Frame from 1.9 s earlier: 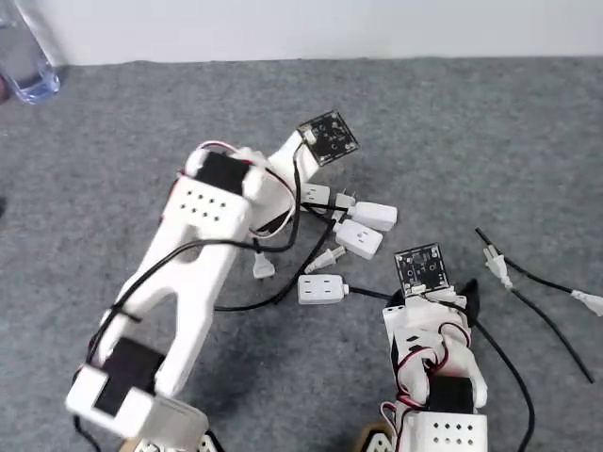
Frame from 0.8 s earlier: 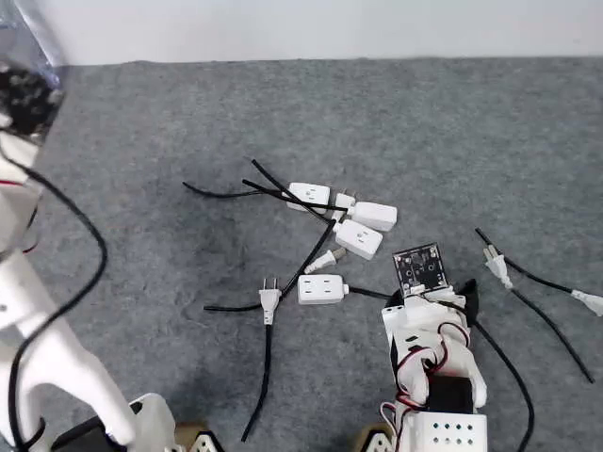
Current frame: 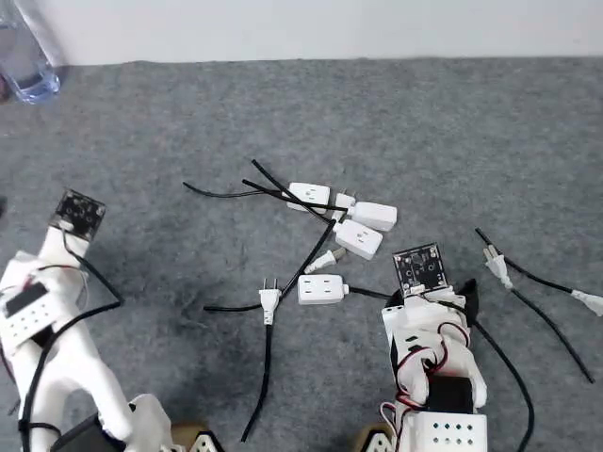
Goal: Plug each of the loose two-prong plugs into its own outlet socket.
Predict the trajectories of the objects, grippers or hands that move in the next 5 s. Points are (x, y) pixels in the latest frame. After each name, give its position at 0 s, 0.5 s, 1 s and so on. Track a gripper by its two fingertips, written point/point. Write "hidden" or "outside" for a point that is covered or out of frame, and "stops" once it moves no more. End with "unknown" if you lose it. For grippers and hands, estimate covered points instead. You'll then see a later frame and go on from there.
white two-prong plug with black cord: (268, 337) (268, 337) (268, 337) (268, 337) (268, 337) (268, 337) (268, 337) (268, 337) (266, 336) (265, 325) (278, 306)
left gripper: (45, 274)/(73, 284) (43, 278)/(71, 287) (38, 290)/(88, 311) (123, 269)/(196, 274) (190, 264)/(270, 264) (231, 284)/(293, 293) (248, 295)/(299, 307) (249, 299)/(293, 312) (256, 300)/(283, 308) (260, 288)/(277, 293) (278, 263)/(295, 269)

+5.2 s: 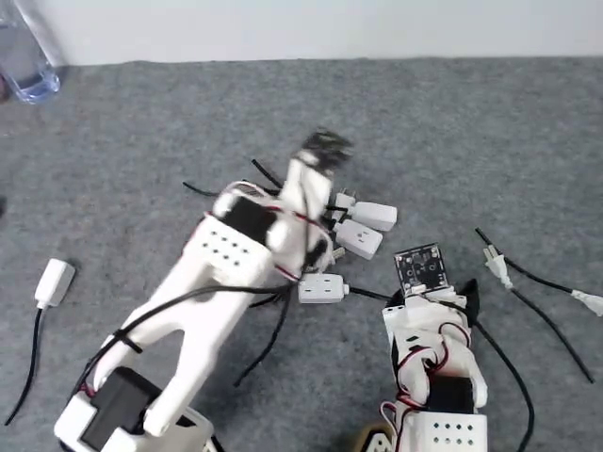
white two-prong plug with black cord: (286, 298) (371, 286) (431, 269) (458, 284) (473, 292) stops
left gripper: (289, 251)/(306, 258) (391, 248)/(405, 260) (458, 238)/(469, 254) (485, 262)/(496, 281) (466, 245)/(492, 259) (378, 167)/(441, 166) (300, 165)/(357, 176) (298, 234)/(316, 277) (313, 266)/(316, 311) (318, 272)/(319, 315) (320, 267)/(320, 303)
right gripper: (400, 290)/(475, 279) (481, 315)/(553, 337) (542, 356)/(601, 399) (542, 356)/(601, 399) (540, 355)/(601, 399) (537, 354)/(601, 397) (529, 349)/(598, 393) (520, 345)/(592, 387) (519, 344)/(590, 385) (515, 343)/(586, 381) (515, 343)/(586, 381)

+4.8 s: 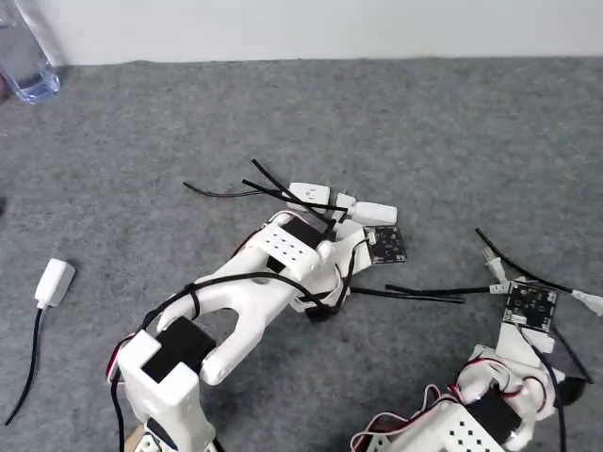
white outlet socket with black cord: (348, 290) (350, 273) (330, 234) (172, 256) (42, 277) (24, 298) (18, 306) stops
left gripper: (319, 274)/(319, 314) (320, 256)/(320, 288) (294, 220)/(294, 252) (133, 256)/(145, 283) (4, 290)/(25, 311) (1, 316)/(20, 334) (26, 316)/(62, 327) (65, 302)/(127, 306) (89, 293)/(159, 291) (103, 288)/(169, 280) (109, 289)/(175, 276)
right gripper: (515, 343)/(586, 381) (515, 343)/(586, 381) (515, 343)/(586, 381) (515, 343)/(586, 381) (515, 343)/(586, 381) (515, 343)/(586, 381) (498, 329)/(575, 343) (472, 308)/(559, 286) (437, 280)/(506, 239) (396, 247)/(430, 197) (375, 235)/(388, 191)

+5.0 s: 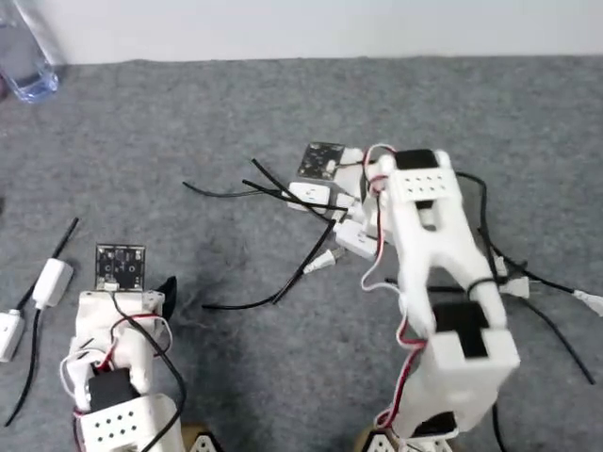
white outlet socket with black cord: (347, 210) (346, 212) (346, 207) (319, 201) (241, 221) (180, 234) (136, 254) (99, 284) (89, 299) stops
left gripper: (109, 289)/(175, 276) (110, 289)/(176, 275) (112, 291)/(183, 277) (112, 291)/(185, 278) (113, 292)/(185, 280) (112, 295)/(183, 284) (80, 315)/(146, 302) (55, 331)/(117, 315) (55, 331)/(117, 315) (47, 329)/(108, 312) (28, 322)/(85, 304)
right gripper: (375, 235)/(388, 191) (374, 231)/(380, 202) (373, 227)/(379, 201) (347, 227)/(356, 200) (271, 247)/(282, 221) (208, 259)/(220, 234) (166, 274)/(171, 248) (131, 296)/(129, 269) (135, 295)/(130, 262) (177, 263)/(178, 224) (237, 237)/(252, 196)

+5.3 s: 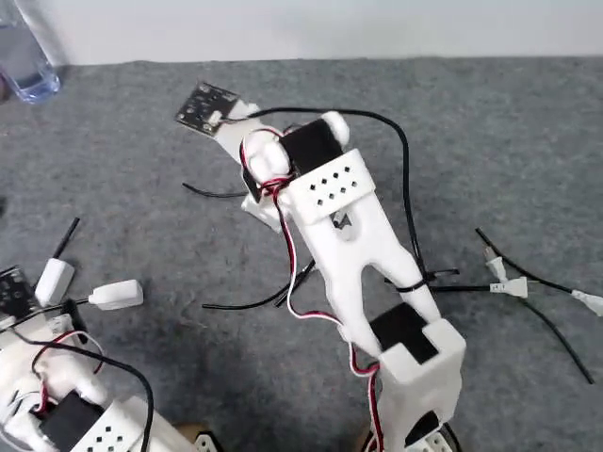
left gripper: (17, 318)/(71, 299) (22, 358)/(112, 361) (28, 388)/(102, 395) (28, 384)/(104, 394) (23, 359)/(99, 377) (58, 302)/(125, 342) (136, 257)/(180, 315) (120, 263)/(197, 255) (125, 271)/(219, 251) (137, 278)/(242, 263) (152, 252)/(253, 238)
right gripper: (273, 221)/(296, 179) (301, 264)/(323, 223) (334, 294)/(356, 252) (352, 290)/(381, 254) (368, 297)/(399, 264) (389, 299)/(425, 274) (407, 281)/(450, 269) (404, 282)/(447, 269) (400, 277)/(453, 265) (396, 272)/(462, 259) (392, 271)/(462, 258)

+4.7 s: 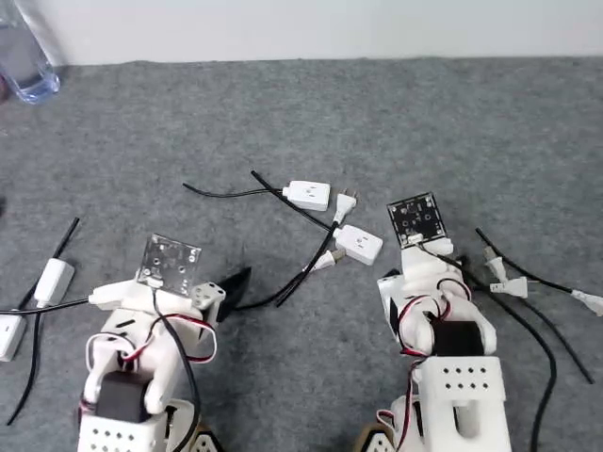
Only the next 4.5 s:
left gripper: (141, 281)/(251, 267) (172, 236)/(264, 229) (245, 203)/(301, 228) (266, 187)/(292, 225) (269, 190)/(297, 230) (253, 187)/(282, 223) (158, 157)/(192, 171) (185, 161)/(213, 173) (201, 173)/(222, 187) (208, 197)/(221, 212)
right gripper: (394, 270)/(465, 256) (400, 270)/(468, 262) (431, 267)/(499, 273) (428, 267)/(496, 272) (418, 267)/(488, 265) (410, 268)/(481, 260) (408, 268)/(478, 260) (404, 268)/(475, 256) stops

